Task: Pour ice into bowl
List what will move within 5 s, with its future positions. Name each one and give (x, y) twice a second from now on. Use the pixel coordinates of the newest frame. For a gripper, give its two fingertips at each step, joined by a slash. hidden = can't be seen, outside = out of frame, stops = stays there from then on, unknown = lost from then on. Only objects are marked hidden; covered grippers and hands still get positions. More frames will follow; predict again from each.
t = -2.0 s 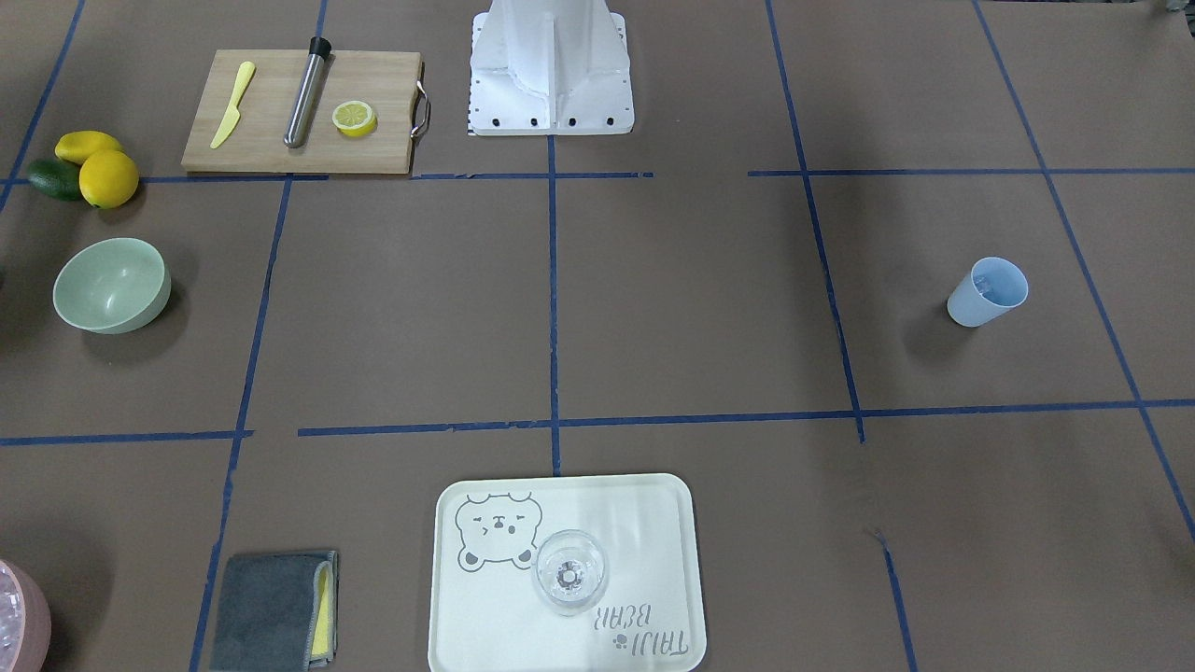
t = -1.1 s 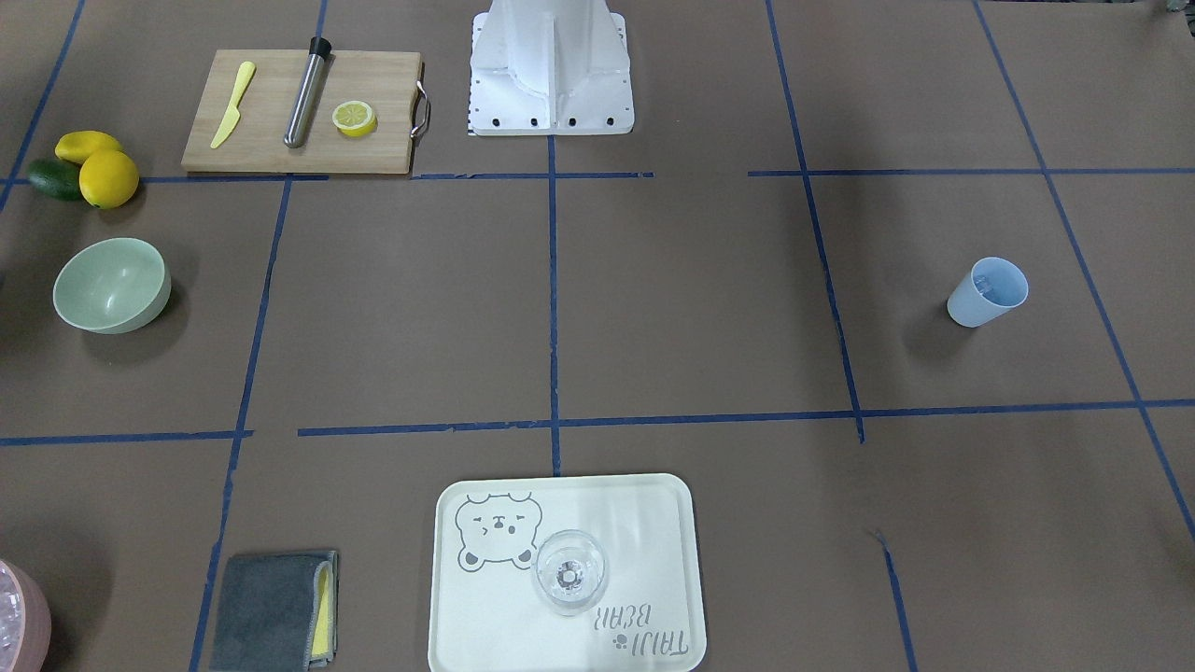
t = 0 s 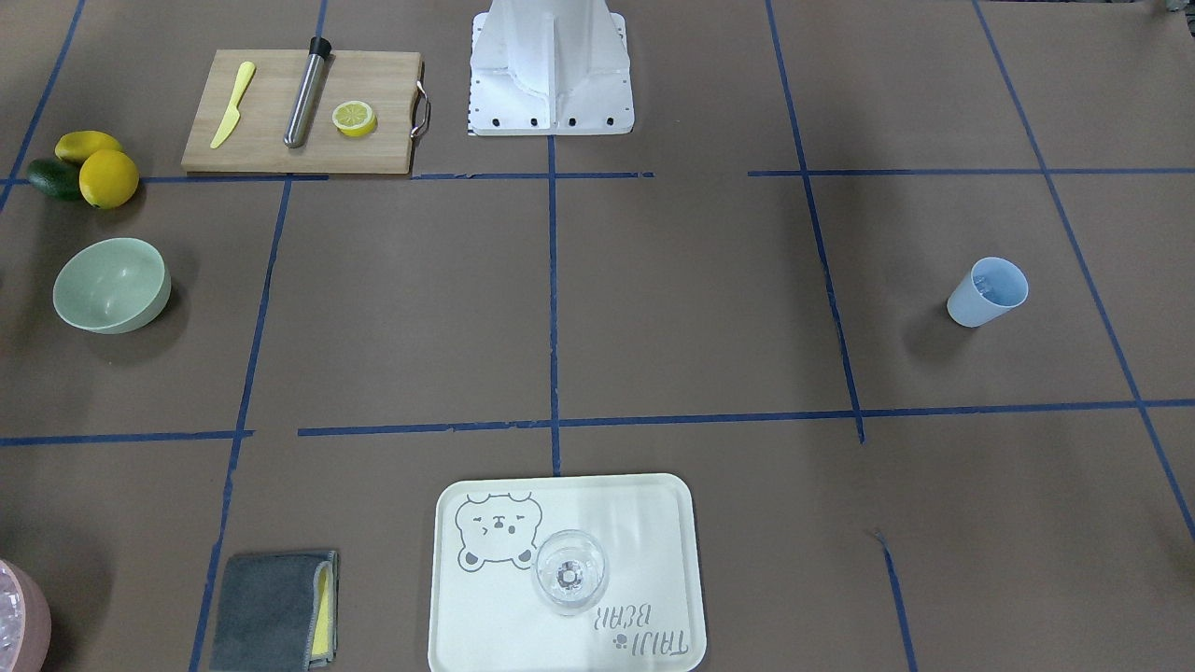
light green bowl: (112, 286) (112, 286) (112, 286) (112, 286) (129, 281) (254, 290) (429, 296) (627, 287) (664, 288) (680, 290) (696, 292)
robot's right gripper: outside (31, 261)/outside (88, 284)/(22, 298) (90, 290)/(56, 298) (83, 294)/(79, 295) (184, 313)/(181, 314) (395, 316)/(391, 317) (577, 291)/(574, 292) (652, 301)/(649, 301) (660, 297)/(655, 297) (651, 341)/(596, 343)

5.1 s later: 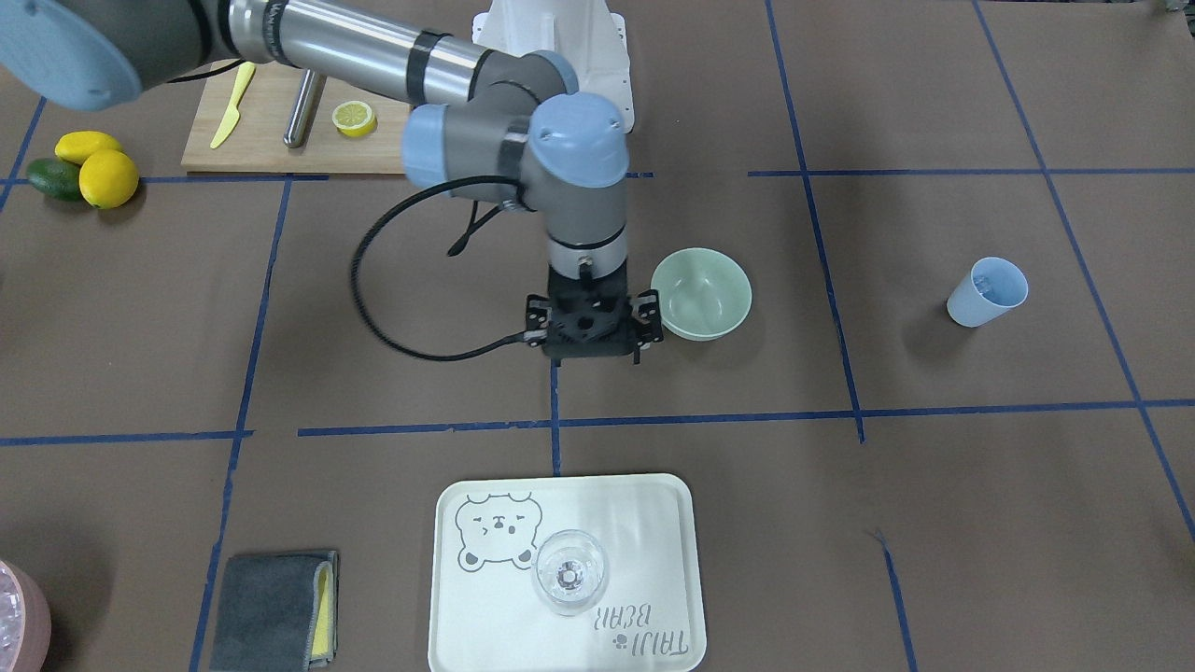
robot's left gripper: outside outside outside outside/(1191, 253) (1134, 294)/(1055, 271) (1089, 264)/(1016, 252) (1039, 250)/(974, 240) (1011, 254)/(952, 248) (992, 273)/(935, 267) (995, 280)/(936, 274) (1021, 294)/(957, 289)
robot's right gripper: (627, 362)/(558, 365) (336, 431)/(250, 450) outside outside outside outside stops

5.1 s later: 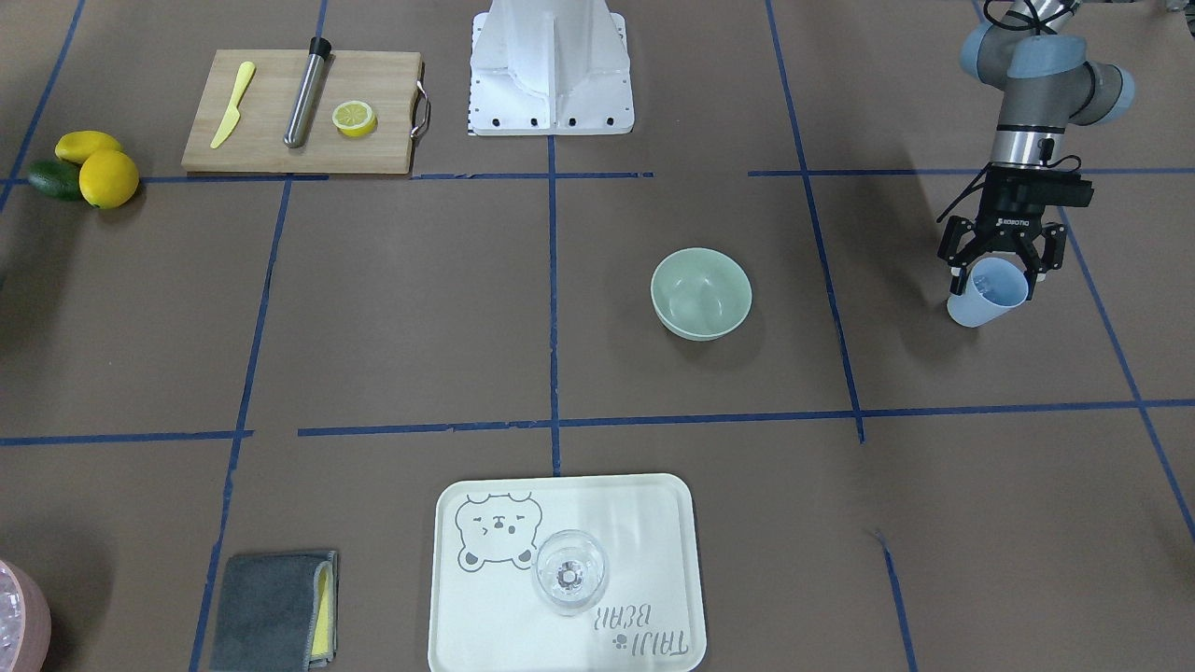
light blue cup: (988, 291) (989, 300) (990, 305) (991, 300) (978, 307) (955, 321) (894, 335) (835, 345) (813, 330) (791, 314) (777, 304)
ice cubes: (980, 297) (982, 306) (985, 310) (987, 306) (975, 312) (953, 325) (895, 339) (842, 351) hidden hidden hidden
robot's left gripper: (1023, 298)/(958, 293) (1012, 316)/(948, 312) (1009, 317)/(948, 312) (1003, 315)/(956, 309) (1022, 320)/(965, 308) (980, 338)/(921, 322) (968, 358)/(907, 349) (853, 354)/(804, 350) (788, 320)/(757, 325) (779, 307)/(767, 318) (786, 302)/(788, 316)

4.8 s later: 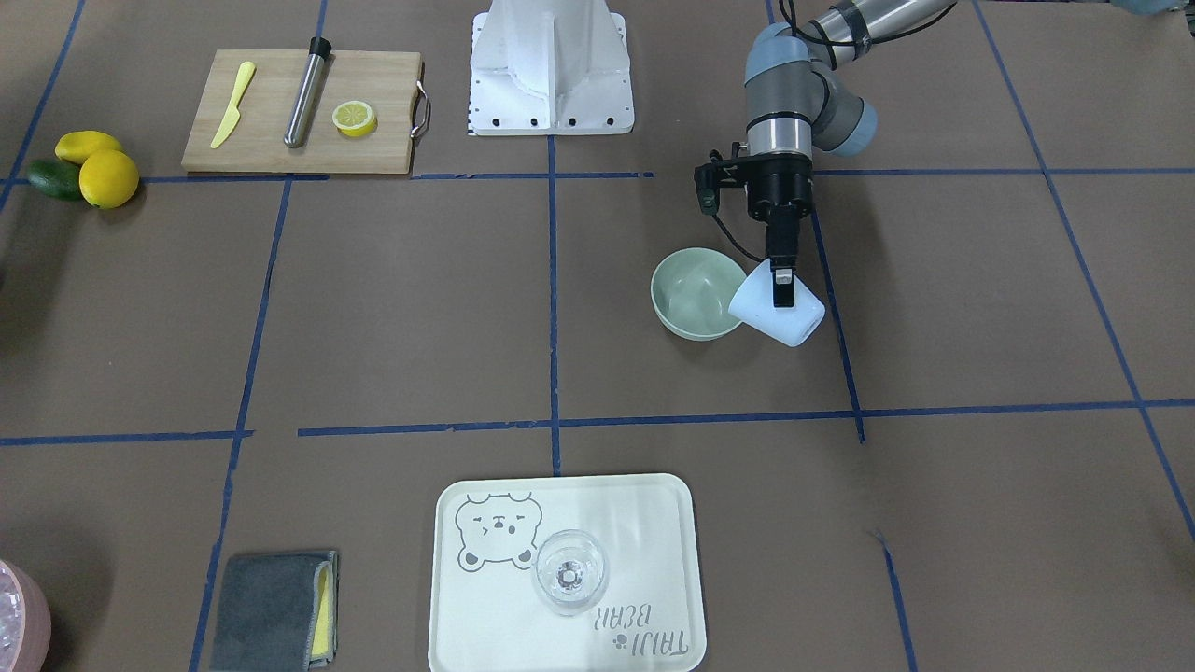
light blue cup: (777, 304) (777, 303) (777, 301) (778, 297) (779, 293) (775, 275) (776, 261) (785, 253) (809, 253) (864, 267) (918, 282)
robot's left gripper: (784, 303)/(783, 317) (787, 301)/(792, 315) (781, 298)/(788, 312) (781, 296)/(788, 311) (784, 290)/(788, 306) (803, 265)/(783, 286) (792, 265)/(742, 266) (778, 250)/(720, 236) (839, 273)/(786, 259) (905, 289)/(851, 278) (937, 303)/(882, 289)

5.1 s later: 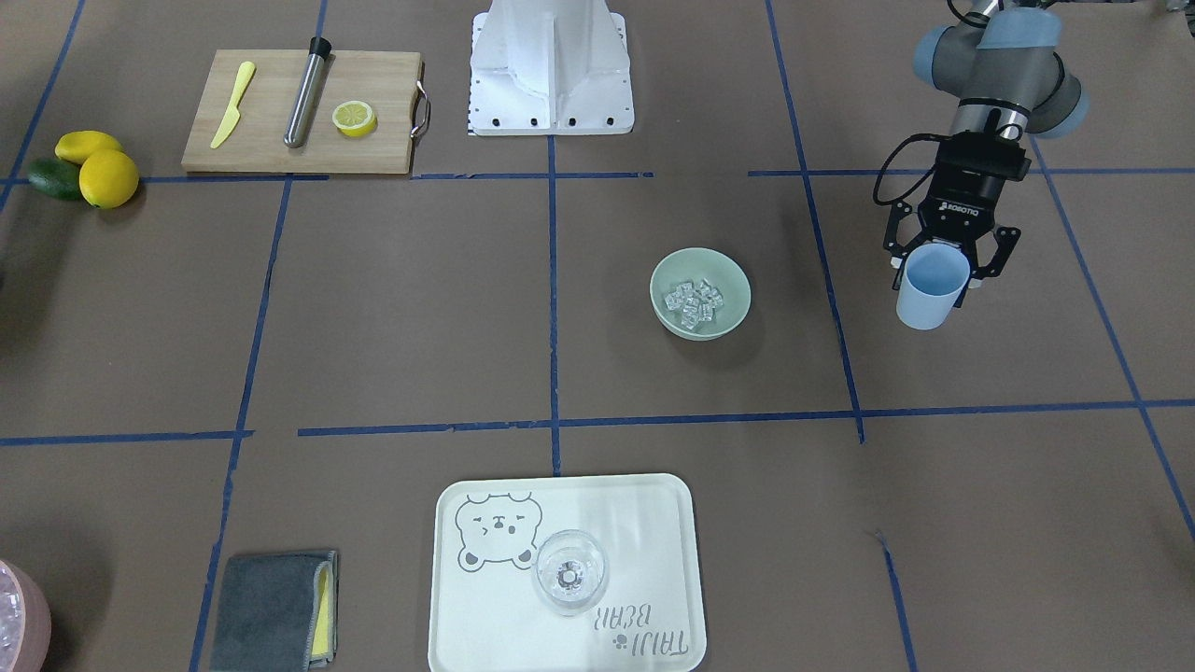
light blue cup: (932, 286) (971, 290) (999, 294) stops
robot's left gripper: (951, 304)/(896, 289) (1001, 303)/(953, 296) (1015, 308)/(972, 304) (1019, 309)/(976, 307) (1016, 310)/(973, 307) (1029, 303)/(970, 299) (1079, 294)/(1010, 288) outside/(1120, 290) outside outside outside
robot's right gripper: outside outside outside outside outside outside outside outside outside outside (167, 268)/(85, 307)

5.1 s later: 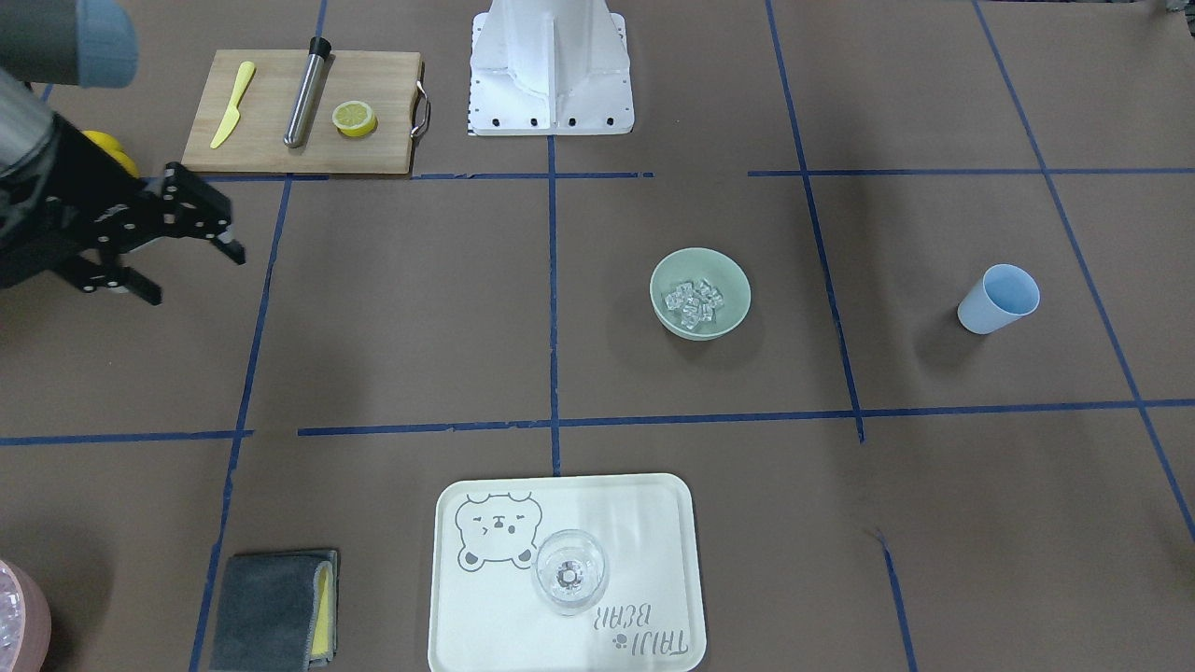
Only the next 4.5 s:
light green bowl: (700, 293) (700, 293) (700, 293) (700, 293) (701, 293) (703, 293) (705, 293) (688, 295) (664, 299) (652, 301)
ice cubes: (693, 302) (693, 302) (693, 302) (693, 302) (693, 302) (695, 302) (696, 302) (681, 305) (659, 310) (648, 312)
robot's right gripper: (236, 262)/(158, 300) (467, 236)/(388, 259) (636, 261)/(559, 270) (685, 298)/(617, 304) (677, 304)/(618, 308) (674, 297)/(629, 300) (663, 296)/(648, 297) (661, 294)/(658, 294) (650, 297)/(647, 297) (495, 320)/(492, 320)

